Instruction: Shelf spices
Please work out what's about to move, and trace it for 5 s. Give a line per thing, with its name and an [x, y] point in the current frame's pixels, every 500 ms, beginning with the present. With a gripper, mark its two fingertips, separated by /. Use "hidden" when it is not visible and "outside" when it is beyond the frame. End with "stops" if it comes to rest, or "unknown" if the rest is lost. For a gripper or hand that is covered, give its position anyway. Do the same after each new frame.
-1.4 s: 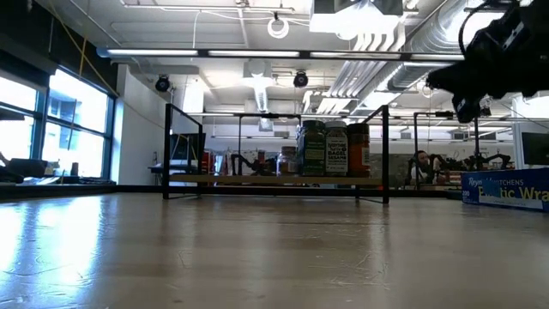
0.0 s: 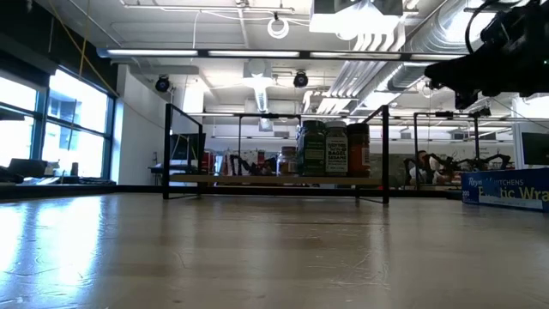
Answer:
robot's left gripper: outside outside outside outside outside [134, 70]/[134, 70] [109, 50]/[109, 50] [114, 54]/[114, 54] stops

